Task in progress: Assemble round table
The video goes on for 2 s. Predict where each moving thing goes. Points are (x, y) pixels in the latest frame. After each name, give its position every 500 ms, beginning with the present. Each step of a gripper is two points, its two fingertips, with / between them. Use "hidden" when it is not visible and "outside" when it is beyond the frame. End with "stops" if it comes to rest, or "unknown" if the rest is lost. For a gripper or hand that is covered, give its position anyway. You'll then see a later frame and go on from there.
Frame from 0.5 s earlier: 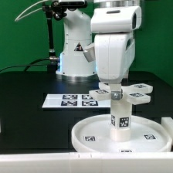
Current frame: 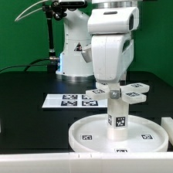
gripper: (116, 97)/(120, 90) (115, 97)/(121, 90) (111, 97)/(124, 91) (108, 96)/(127, 91) (105, 94)/(128, 91)

